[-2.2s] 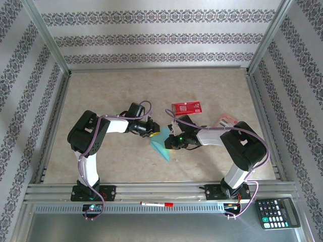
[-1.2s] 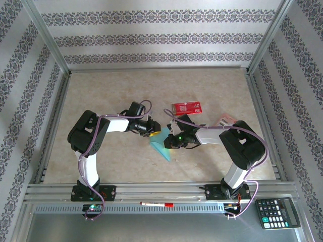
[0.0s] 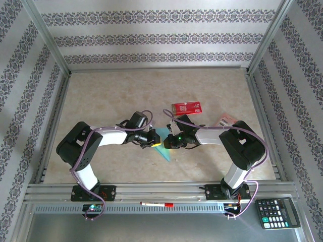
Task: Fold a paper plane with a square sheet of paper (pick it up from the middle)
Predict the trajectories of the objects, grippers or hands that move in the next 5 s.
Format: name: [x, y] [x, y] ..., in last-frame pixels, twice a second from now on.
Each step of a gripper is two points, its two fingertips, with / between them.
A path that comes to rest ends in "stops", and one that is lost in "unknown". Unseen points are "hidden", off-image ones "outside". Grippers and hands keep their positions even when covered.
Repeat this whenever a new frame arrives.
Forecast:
light blue folded paper: [161, 141] [161, 141] [160, 142] [158, 140] [155, 138] stops
robot's left gripper: [161, 143]/[161, 143] [160, 145]/[161, 145] [160, 145]/[160, 145] [157, 154]/[157, 154] [158, 150]/[158, 150] [159, 151]/[159, 151] [159, 151]/[159, 151] [159, 153]/[159, 153] [160, 154]/[160, 154] [160, 155]/[161, 155] [160, 158]/[161, 158]
robot's right gripper: [164, 147]/[165, 147] [164, 147]/[165, 147] [164, 148]/[164, 148] [161, 147]/[161, 147] [157, 141]/[157, 141] stops

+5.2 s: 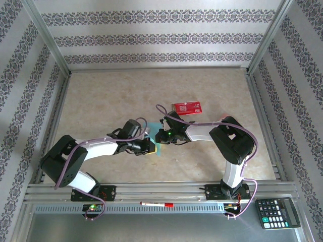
robot's left gripper: [156, 151]/[157, 151] [154, 139]/[154, 139] [152, 142]/[152, 142] [149, 139]/[150, 139] [147, 138]/[148, 138] stops
robot's right gripper: [156, 141]/[157, 141] [156, 141]/[157, 141] [156, 141]/[157, 141] [156, 141]/[157, 141] [156, 140]/[156, 141] [156, 140]/[156, 140] [156, 140]/[156, 140] [156, 140]/[156, 140] [156, 140]/[158, 140] [161, 138]/[165, 139] [150, 147]/[151, 147]

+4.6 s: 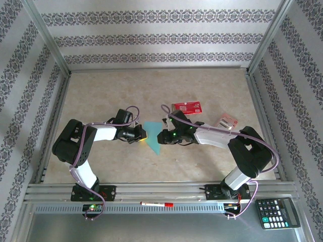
robot's left gripper: [147, 137]/[147, 137] [147, 137]/[147, 137] [147, 137]/[147, 137] [147, 137]/[147, 137] [147, 137]/[147, 137] [147, 137]/[147, 137] [147, 136]/[149, 134] [154, 143]/[154, 143] [154, 144]/[154, 144] [149, 138]/[149, 138] [144, 130]/[145, 130]
robot's right gripper: [158, 141]/[161, 141] [151, 147]/[151, 147] [154, 151]/[154, 151] [157, 154]/[157, 154] [157, 152]/[158, 152] [154, 151]/[154, 151] [155, 151]/[155, 151] [155, 151]/[155, 151] [155, 152]/[155, 152] [156, 152]/[156, 152] [158, 152]/[158, 152]

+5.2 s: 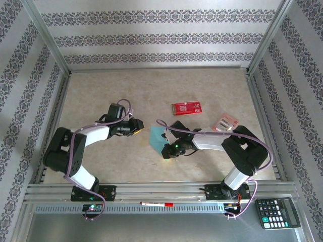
robot's left gripper: [142, 129]/[145, 127] [145, 140]/[150, 137] [148, 145]/[154, 142] [150, 143]/[155, 140] [152, 141]/[155, 140] [152, 142]/[152, 142] stops
robot's right gripper: [163, 157]/[163, 157] [164, 146]/[166, 146] [167, 145]/[169, 145] [168, 145]/[168, 145] [168, 145]/[168, 145] [163, 144]/[167, 142] [155, 151]/[162, 147] [158, 153]/[164, 149] [158, 149]/[163, 146] [159, 148]/[162, 147] [161, 147]/[161, 147]

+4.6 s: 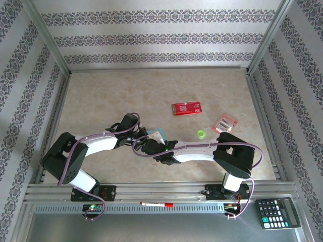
light blue folded paper: [156, 142] [156, 142] [159, 142] [161, 143] stops
robot's left gripper: [153, 142]/[153, 142] [152, 142]/[153, 141] [148, 139]/[152, 136] [151, 141]/[151, 141] [155, 140]/[155, 140] [155, 142]/[155, 142] [154, 141]/[154, 141] [156, 140]/[156, 140] [155, 140]/[155, 140] [155, 140]/[155, 140] [154, 135]/[157, 134]
robot's right gripper: [159, 148]/[162, 147] [161, 147]/[161, 147] [161, 147]/[161, 147] [164, 147]/[164, 147] [166, 146]/[166, 146] stops

